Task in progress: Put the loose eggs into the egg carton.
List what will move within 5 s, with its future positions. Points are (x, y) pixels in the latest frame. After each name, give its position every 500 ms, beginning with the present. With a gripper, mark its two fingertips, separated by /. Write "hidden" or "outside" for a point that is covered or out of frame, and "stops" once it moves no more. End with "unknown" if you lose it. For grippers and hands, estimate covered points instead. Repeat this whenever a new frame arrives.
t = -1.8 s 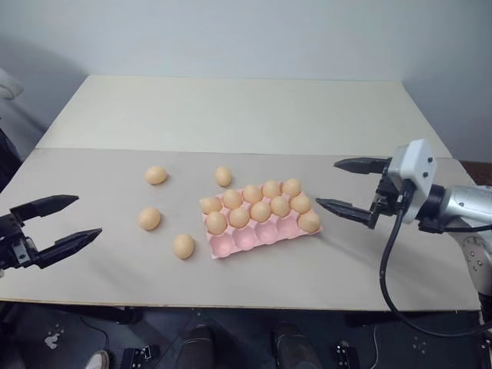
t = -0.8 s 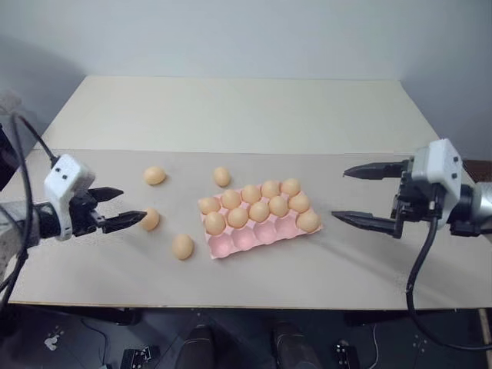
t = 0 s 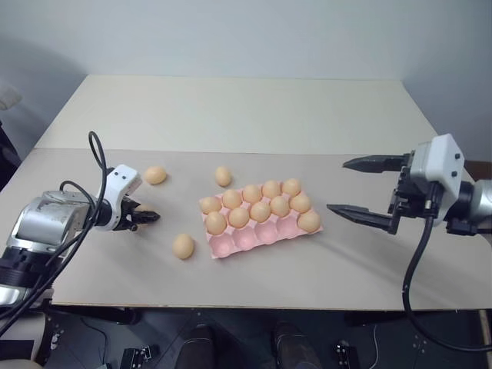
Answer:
brown egg: (145, 216) (138, 198) (193, 221) (220, 237) (224, 243) stops
left gripper: (145, 205)/(161, 217) (143, 187)/(158, 201) (206, 213)/(208, 232) (236, 228)/(233, 252) (223, 207)/(223, 239) (145, 198)/(159, 232) (93, 209)/(118, 241) (106, 188)/(131, 213) (133, 157)/(156, 172) (149, 166)/(168, 181) (154, 169)/(168, 180)
right gripper: (342, 165)/(327, 205) (341, 168)/(328, 208) (352, 186)/(346, 228) (358, 193)/(354, 237) (358, 190)/(352, 234) (346, 178)/(339, 219) (339, 174)/(331, 212) (340, 174)/(331, 213) (343, 172)/(331, 212) (350, 172)/(335, 214) (353, 170)/(336, 212)

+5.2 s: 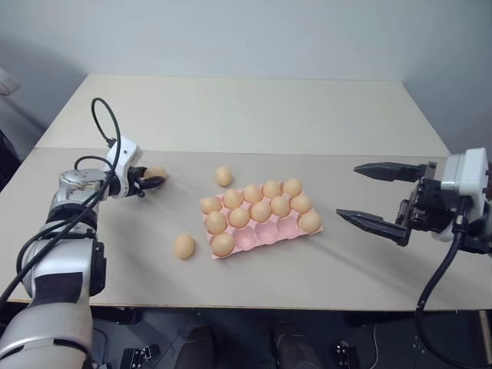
brown egg: (155, 175) (171, 176) (225, 211) (248, 233) (247, 237) stops
brown egg: (184, 246) (184, 246) (184, 246) (184, 246) (184, 246) (184, 246) (184, 246) (184, 246) (184, 246) (181, 240) (163, 220)
left gripper: (154, 169)/(165, 179) (172, 167)/(181, 184) (229, 202)/(231, 222) (251, 212)/(250, 238) (241, 189)/(242, 226) (166, 187)/(177, 223) (107, 205)/(127, 240) (145, 221)/(162, 253) (177, 224)/(198, 247) (182, 228)/(198, 242) (168, 207)/(183, 225)
right gripper: (354, 169)/(336, 211) (355, 175)/(339, 217) (362, 187)/(348, 231) (365, 191)/(351, 235) (363, 188)/(349, 232) (353, 182)/(341, 224) (344, 179)/(335, 219) (343, 181)/(334, 220) (348, 182)/(336, 222) (349, 182)/(336, 223) (352, 184)/(339, 224)

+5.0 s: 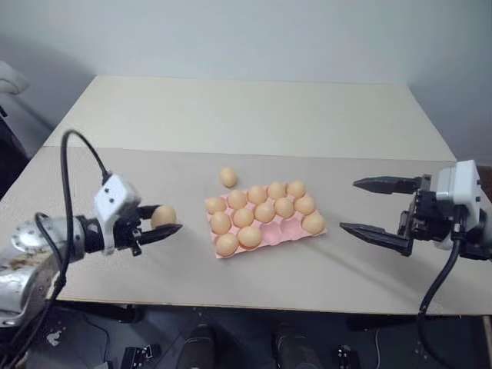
brown egg: (163, 220) (258, 204) (265, 217) (272, 230) (272, 232) (272, 232) (274, 232) stops
left gripper: (168, 207)/(183, 225) (266, 193)/(272, 218) (277, 203)/(279, 232) (288, 213)/(287, 246) (238, 191)/(244, 225) (155, 185)/(171, 218) (158, 189)/(175, 219) (204, 168)/(223, 186) (230, 160)/(247, 174) (231, 163)/(243, 172) (236, 163)/(243, 177)
right gripper: (352, 184)/(339, 224) (367, 190)/(352, 229) (370, 197)/(355, 237) (373, 203)/(358, 244) (366, 194)/(353, 235) (354, 183)/(342, 222) (355, 183)/(342, 219) (366, 180)/(346, 213) (371, 180)/(348, 212) (373, 181)/(349, 214) (367, 199)/(355, 241)

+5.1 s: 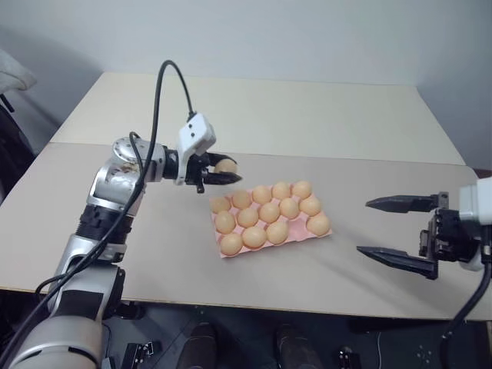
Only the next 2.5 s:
brown egg: (225, 170) (285, 196) (299, 221) (293, 228) stops
left gripper: (237, 163)/(243, 178) (301, 190)/(301, 210) (314, 212)/(314, 235) (301, 196)/(303, 231) (229, 161)/(239, 197) (138, 208)/(155, 242)
right gripper: (365, 204)/(356, 248) (374, 209)/(368, 254) (375, 210)/(366, 256) (375, 205)/(363, 250) (363, 195)/(353, 238) (352, 179)/(337, 214)

